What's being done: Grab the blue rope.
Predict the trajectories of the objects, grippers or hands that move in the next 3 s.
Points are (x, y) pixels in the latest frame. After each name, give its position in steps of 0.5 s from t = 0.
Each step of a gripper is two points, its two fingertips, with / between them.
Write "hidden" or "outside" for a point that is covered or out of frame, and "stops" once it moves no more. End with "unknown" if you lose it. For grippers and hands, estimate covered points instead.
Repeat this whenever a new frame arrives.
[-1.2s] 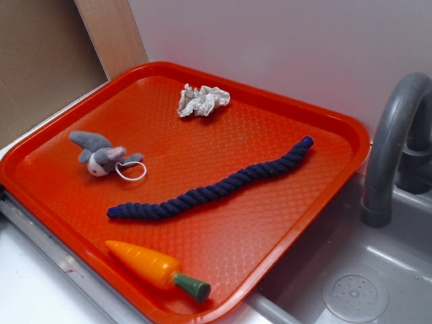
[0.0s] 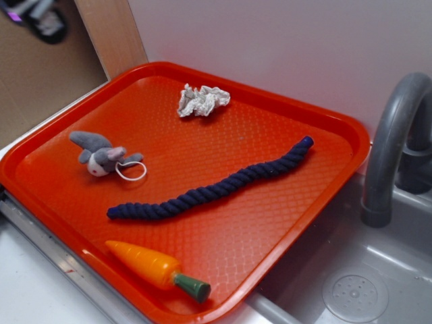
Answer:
blue rope: (217, 189) (217, 189) (217, 189) (218, 191) (211, 185) (166, 95) (76, 8)
robot's right gripper: (30, 16)/(52, 28) (133, 65)/(163, 90) (170, 154)/(199, 186) (187, 187)/(211, 223) (189, 194)/(201, 214) (151, 64)/(165, 70) outside

